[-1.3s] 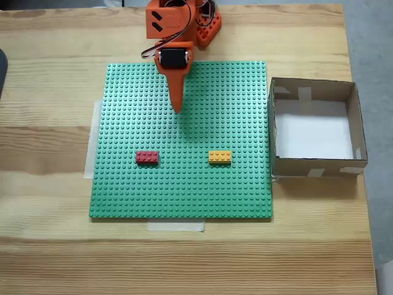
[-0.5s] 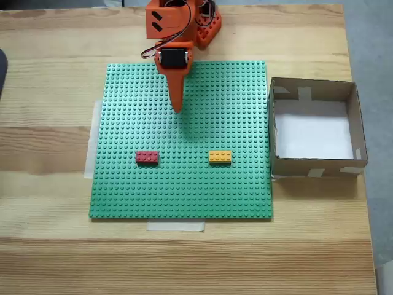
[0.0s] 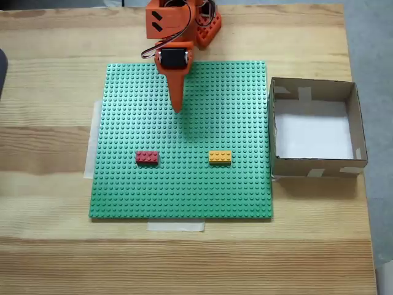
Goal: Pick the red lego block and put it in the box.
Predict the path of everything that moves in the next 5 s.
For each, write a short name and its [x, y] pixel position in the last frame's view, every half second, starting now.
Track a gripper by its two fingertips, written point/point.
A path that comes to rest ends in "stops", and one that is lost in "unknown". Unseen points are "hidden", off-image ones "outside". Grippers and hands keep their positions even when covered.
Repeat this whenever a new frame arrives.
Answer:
orange robot gripper: [177, 112]/[177, 109] [177, 112]/[177, 109] [177, 112]/[177, 109] [177, 112]/[177, 109] [177, 112]/[177, 109] [177, 112]/[177, 109] [177, 112]/[177, 110] [177, 112]/[177, 110] [177, 112]/[177, 110] [175, 109]/[176, 106] [172, 103]/[173, 101]

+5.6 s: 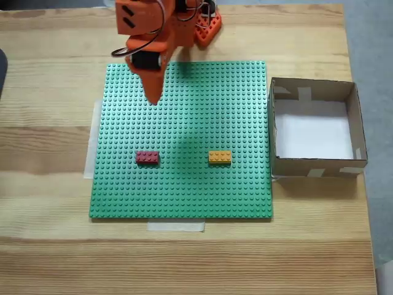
red lego block: [147, 157] [147, 157] [147, 157] [147, 157] [147, 157] [147, 157] [147, 157] [147, 157] [147, 155] [147, 152] [144, 145]
orange robot gripper: [154, 103]/[155, 101] [145, 127]/[147, 119] [144, 150]/[146, 134] [148, 163]/[150, 143] [152, 169]/[153, 147] [149, 171]/[150, 149] [146, 172]/[148, 150] [146, 169]/[148, 152] [146, 165]/[148, 152] [146, 162]/[148, 149] [142, 154]/[144, 141]

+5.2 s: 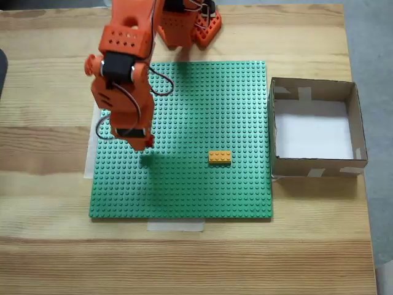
red lego block: [142, 141] [145, 127] [169, 121] [201, 120] [258, 110] [301, 102] [315, 113] [321, 125] [321, 129] [323, 133] [323, 134]
orange robot gripper: [139, 149]/[142, 137] [144, 136]/[146, 124] [170, 129]/[169, 117] [204, 127]/[201, 116] [263, 116]/[257, 106] [308, 107]/[299, 99] [321, 118]/[312, 109] [328, 130]/[319, 121] [329, 134]/[319, 126] [330, 138]/[321, 130] [333, 137]/[320, 128]

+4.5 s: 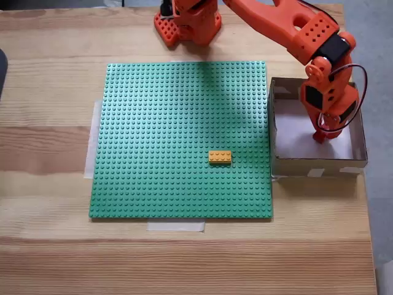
orange robot gripper: [330, 138]/[321, 130] [333, 137]/[320, 128] [336, 137]/[320, 126] [331, 129]/[315, 119] [316, 110]/[306, 103] [278, 98]/[273, 93] [227, 90]/[225, 88] [187, 90]/[187, 88] [176, 101]/[177, 99] [175, 110]/[175, 107] [174, 113]/[175, 111]

